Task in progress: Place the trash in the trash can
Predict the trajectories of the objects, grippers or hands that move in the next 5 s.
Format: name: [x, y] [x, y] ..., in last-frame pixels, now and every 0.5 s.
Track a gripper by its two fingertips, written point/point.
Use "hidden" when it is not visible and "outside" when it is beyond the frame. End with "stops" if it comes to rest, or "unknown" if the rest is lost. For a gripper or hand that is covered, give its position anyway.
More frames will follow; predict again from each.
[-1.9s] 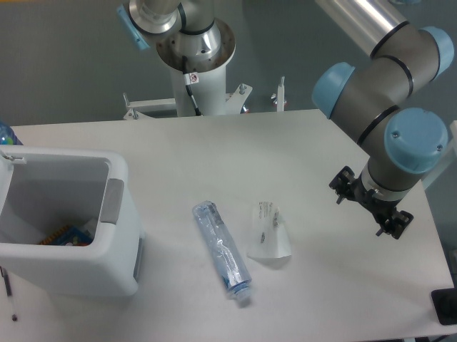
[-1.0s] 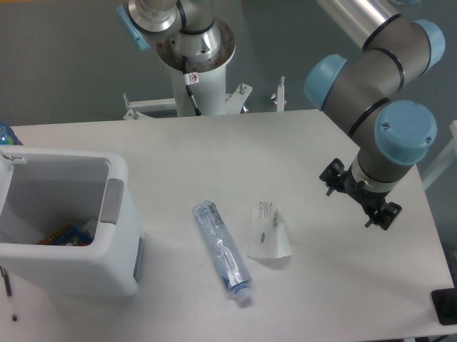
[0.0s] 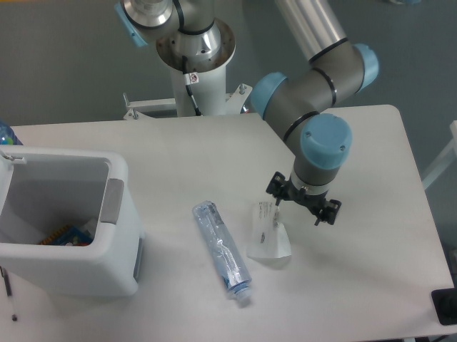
white plastic wrapper: [269, 232] [269, 232] [268, 234] [268, 236] [271, 242] [273, 249] [279, 253] [272, 253] [239, 245] [179, 231] [115, 220]
gripper: [320, 219]/[284, 201] [297, 224]/[267, 212] [282, 220]/[269, 215] [282, 219]/[272, 216] [283, 222]/[273, 218] [285, 228]/[275, 224] [282, 229]/[282, 229] [280, 225]/[280, 225] [243, 212]/[243, 212] [189, 197]/[189, 197] [119, 179]/[119, 179]

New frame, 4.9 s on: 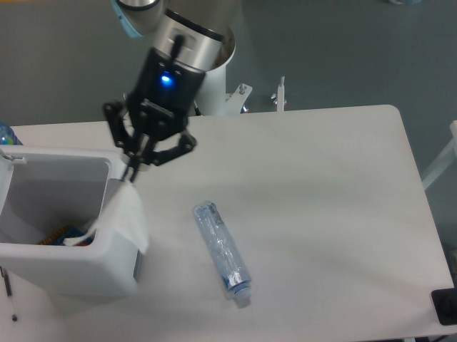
white plastic wrapper: [118, 221] [91, 216] [70, 220] [75, 230] stops
gripper: [124, 180]/[124, 180] [86, 172]/[76, 166] [107, 181]/[58, 152] [179, 209]/[126, 185] [250, 230]/[199, 218] [278, 254]/[231, 252] [289, 265]/[245, 268] [279, 266]/[237, 272] [264, 269]/[223, 276] [263, 272]/[223, 281] [256, 272]/[218, 282]

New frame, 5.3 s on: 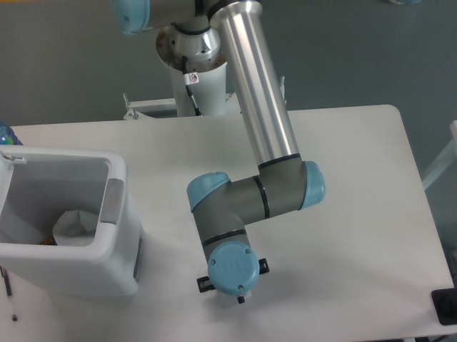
clear plastic bottle: [221, 252] [221, 252] [221, 253] [222, 256] [224, 261] [214, 265] [191, 263] [152, 253] [104, 236] [56, 219] [52, 219]
gripper: [250, 272]/[215, 283] [247, 274]/[218, 283] [244, 275]/[220, 282] [242, 274]/[221, 280] [246, 285]/[224, 292] [238, 281]/[214, 287] [213, 292]/[182, 294] [169, 266]/[131, 260] [94, 226]/[51, 212] [28, 223]/outside [51, 234]/[5, 213]

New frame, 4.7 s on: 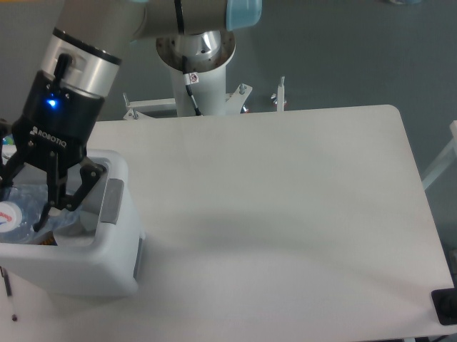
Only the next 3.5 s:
clear plastic bottle: [34, 212] [66, 225] [91, 236] stops
gripper: [35, 228]/outside [61, 241]/[12, 218] [93, 247]/[40, 226] [198, 262]/[145, 249] [298, 266]/[247, 263] [350, 252]/[302, 251] [369, 229]/[321, 221] [375, 211]/[330, 196]

